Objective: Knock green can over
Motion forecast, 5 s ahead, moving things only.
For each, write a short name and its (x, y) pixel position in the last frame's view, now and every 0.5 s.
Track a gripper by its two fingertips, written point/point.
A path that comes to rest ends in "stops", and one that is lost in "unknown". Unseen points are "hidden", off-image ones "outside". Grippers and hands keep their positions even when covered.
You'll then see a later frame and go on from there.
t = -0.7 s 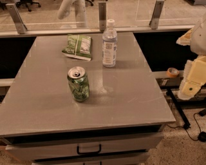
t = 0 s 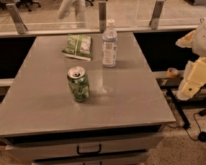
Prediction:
green soda can: (79, 84) (79, 84) (79, 84) (79, 84) (79, 84) (79, 84) (79, 84) (78, 83) (77, 81) (77, 76) (80, 70)
robot gripper: (176, 44)/(178, 97) (151, 49)/(154, 100) (126, 55)/(130, 102) (107, 57)/(112, 104) (103, 57)/(105, 104) (97, 60)/(96, 104) (86, 64)/(83, 104) (77, 67)/(74, 101) (75, 67)/(70, 93) (74, 63)/(68, 85) (75, 61)/(72, 81)

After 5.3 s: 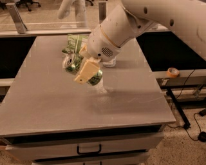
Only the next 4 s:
green soda can: (82, 69) (89, 73) (92, 78) (94, 84) (93, 89) (91, 94) (90, 93) (90, 91) (90, 93)
robot gripper: (76, 63)/(75, 80) (83, 67)/(83, 85) (89, 72)/(89, 91) (92, 75)/(91, 97) (93, 74)/(92, 103) (94, 74)/(93, 109) (95, 72)/(93, 111) (98, 66)/(96, 108) (108, 49)/(105, 97)

